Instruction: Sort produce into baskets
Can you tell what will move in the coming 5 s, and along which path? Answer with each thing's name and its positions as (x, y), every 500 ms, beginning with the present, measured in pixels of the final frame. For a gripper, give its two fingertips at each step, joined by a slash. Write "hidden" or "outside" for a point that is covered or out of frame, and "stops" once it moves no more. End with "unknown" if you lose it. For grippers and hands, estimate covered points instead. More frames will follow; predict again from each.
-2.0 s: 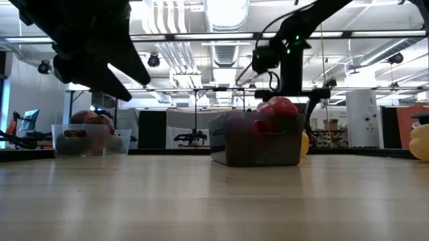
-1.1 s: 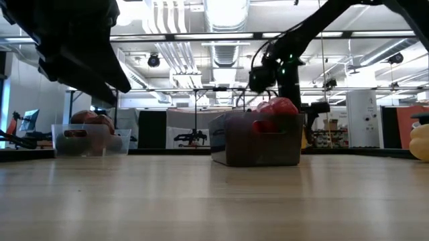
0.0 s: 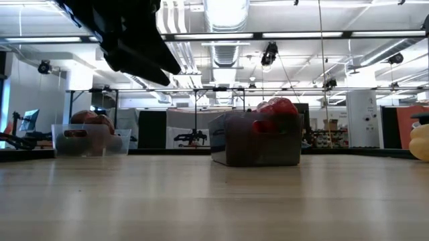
robot's left gripper: (169, 83)/(178, 72) (170, 79)/(182, 70) (174, 74)/(188, 63) (174, 75)/(188, 63) (171, 83)/(185, 64) (180, 106)/(195, 91) (182, 106)/(195, 93) (153, 102)/(159, 78) (120, 95)/(119, 72) (87, 63)/(68, 48) (115, 37)/(112, 27)
robot's right gripper: outside outside outside outside (414, 80)/(377, 85) outside/(413, 111) outside/(409, 127) outside/(419, 139) outside/(421, 135) outside outside

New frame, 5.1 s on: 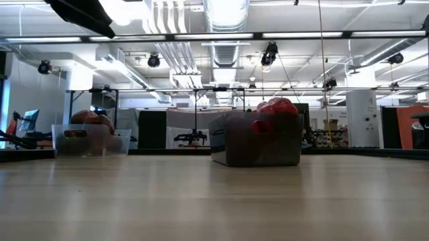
robot's left gripper: (114, 35)/(111, 24) (101, 19)/outside (102, 31)/(99, 10) (114, 48)/(114, 25) (123, 58)/(126, 39) (115, 56)/(116, 36) (113, 62)/(110, 40) (116, 70)/(112, 48) (116, 64)/(112, 41) (116, 66)/(110, 41) (116, 82)/(113, 62)
robot's right gripper: outside outside (416, 43)/(359, 62) (294, 47)/(294, 49) (317, 24)/(317, 24) outside (325, 38)/(324, 38) (335, 40)/(334, 41) (340, 51)/(339, 52) (344, 51)/(343, 51) (333, 73)/(332, 74)

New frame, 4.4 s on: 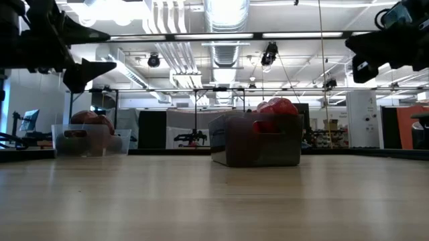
robot's left gripper: (116, 64)/(110, 39) (116, 80)/(113, 59) (117, 80)/(113, 64) (115, 62)/(105, 41) (114, 69)/(99, 53) (111, 67)/(89, 52) stops
robot's right gripper: (348, 45)/(347, 46) (333, 72)/(332, 72) stops

